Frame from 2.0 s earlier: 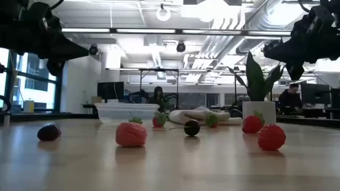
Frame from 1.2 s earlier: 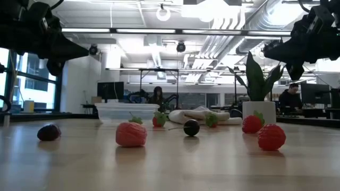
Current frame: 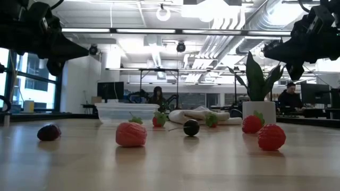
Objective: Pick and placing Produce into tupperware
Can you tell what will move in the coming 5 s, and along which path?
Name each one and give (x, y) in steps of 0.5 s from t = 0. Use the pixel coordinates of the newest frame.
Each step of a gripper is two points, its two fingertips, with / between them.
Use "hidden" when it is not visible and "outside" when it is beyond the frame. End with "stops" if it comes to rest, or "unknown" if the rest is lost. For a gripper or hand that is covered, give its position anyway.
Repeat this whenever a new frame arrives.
red strawberry with green leaves: (253, 123) (253, 123) (253, 123) (253, 123) (253, 123) (253, 123) (253, 123) (253, 123) (253, 123) (253, 123) (243, 123)
robot's left gripper: (89, 54)/(89, 54) (90, 46)/(90, 46) (89, 26)/(89, 26) (90, 27)/(90, 27) (89, 29)/(89, 29) (89, 30)/(89, 30) (89, 33)/(89, 33) stops
robot's right gripper: (264, 56)/(264, 56) (264, 56)/(264, 56) (262, 44)/(262, 44) (259, 18)/(259, 18) (269, 50)/(269, 50) (283, 74)/(282, 77) (261, 97)/(253, 99) (263, 119)/(254, 118) (269, 119)/(258, 118) (269, 130)/(258, 128) (259, 132)/(258, 132)

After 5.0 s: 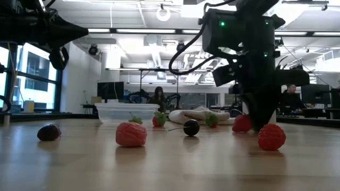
red strawberry with green leaves: (243, 123) (222, 91) (202, 55) (187, 32) (182, 25) (183, 24) (184, 23) (183, 17) (181, 13) (183, 8) (186, 8)
robot's left gripper: (89, 32)/(89, 32) (91, 39)/(91, 39) (97, 30)/(97, 30) (123, 28)/(123, 23) (164, 16)/outside (177, 22)/(184, 13) (179, 24)/(186, 16) (178, 22)/(186, 14) (178, 22)/(186, 13) (181, 18)/(185, 12) (183, 15)/(184, 15)
robot's right gripper: (259, 132)/(258, 132) (232, 97)/(232, 97) (200, 51)/(200, 51) (190, 43)/(190, 43) (186, 36)/(186, 36) (188, 36)/(188, 36) (186, 33)/(186, 33) (184, 26)/(184, 26) (182, 21)/(182, 21) stops

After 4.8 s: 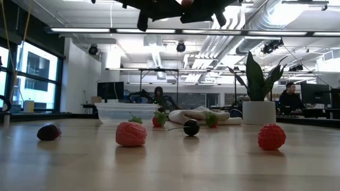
red strawberry with green leaves: (186, 4) (185, 12) (184, 21) (183, 25) (222, 116) hidden hidden hidden hidden hidden hidden
red strawberry with green leaves: (159, 120) (159, 120) (159, 120) (159, 120) (120, 117) (95, 118) stops
robot's left gripper: (183, 16)/(184, 14) (183, 15)/(183, 15) (183, 16)/(183, 16) (183, 17)/(183, 17) (158, 33)/(158, 33) (156, 26)/(156, 26) (156, 28)/(157, 27) (147, 41)/(150, 39) (145, 44)/(149, 41) (146, 43)/(150, 40) (148, 41)/(152, 37)
robot's right gripper: (181, 19)/(181, 19) (181, 19)/(181, 19) (179, 17)/(181, 19) (178, 15)/(183, 22) (178, 15)/(183, 22) (197, 42)/(202, 48) (215, 58)/(221, 63) (230, 66)/(236, 70) (280, 70)/(291, 73) outside outside

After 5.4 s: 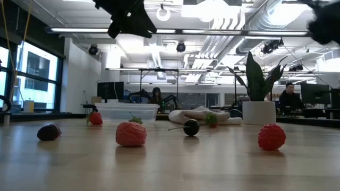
red strawberry with green leaves: (211, 121) (211, 121) (211, 121) (211, 121) (212, 121) (212, 121) (202, 117) (192, 113) (192, 120) (183, 121) (183, 121)
robot's left gripper: (152, 37)/(156, 32) (152, 37)/(156, 32) (150, 40)/(154, 35) (151, 39)/(154, 35) (151, 39)/(154, 35) (151, 39)/(155, 35) (151, 39)/(154, 35) (135, 52)/(139, 50) (119, 47)/(123, 47) (86, 76)/(89, 77) (87, 105)/(92, 103)
robot's right gripper: outside (235, 75)/(242, 83) (196, 101)/(206, 110) (205, 111)/(216, 119) (203, 112)/(214, 118) (200, 122)/(210, 128) (200, 122)/(201, 122) (185, 95)/(185, 95) (185, 89)/(185, 89) (184, 79)/(184, 79) (192, 39)/(192, 39)

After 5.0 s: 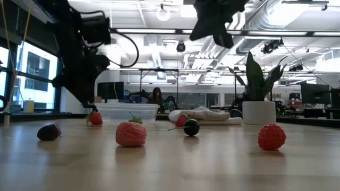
red strawberry with green leaves: (95, 118) (95, 118) (96, 118) (99, 118) (98, 118) (94, 114) (108, 98) (126, 86) (135, 92) (134, 104) (135, 116)
robot's left gripper: (87, 105)/(92, 103) (85, 110)/(91, 109) (92, 114)/(97, 112) (97, 120)/(102, 118) (101, 120)/(103, 120) (103, 117)/(104, 117) (121, 78)/(121, 78) (131, 85)/(131, 85) (141, 85)/(141, 85) (141, 92)/(142, 92) (128, 84)/(133, 84)
robot's right gripper: (192, 39)/(192, 39) (197, 42)/(197, 42) (197, 42)/(197, 42) (197, 42)/(197, 42) (199, 43)/(199, 43) stops

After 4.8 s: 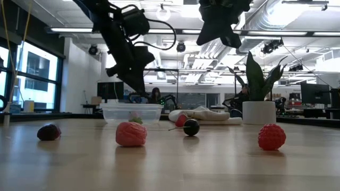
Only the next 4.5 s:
red strawberry with green leaves: (135, 116) (135, 116) (135, 116) (135, 116) (141, 117) stops
clear plastic container: (132, 114) (132, 114) (132, 114) (132, 114) (139, 114) stops
robot's left gripper: (139, 90)/(143, 90) (111, 86)/(111, 86) (97, 103)/(97, 103) (102, 105)/(102, 105) (109, 104)/(109, 104) (113, 85)/(113, 85) (110, 66)/(112, 65) (75, 70)/(81, 58) (63, 104)/(82, 97) (48, 134)/(69, 133)
robot's right gripper: (198, 45)/(198, 45) (198, 44)/(198, 44) (198, 43)/(198, 43) (198, 43)/(198, 43) (198, 43)/(198, 43) (201, 43)/(201, 43) (202, 41)/(202, 41) (203, 41)/(203, 41) (208, 42)/(208, 42) (214, 34)/(214, 34)

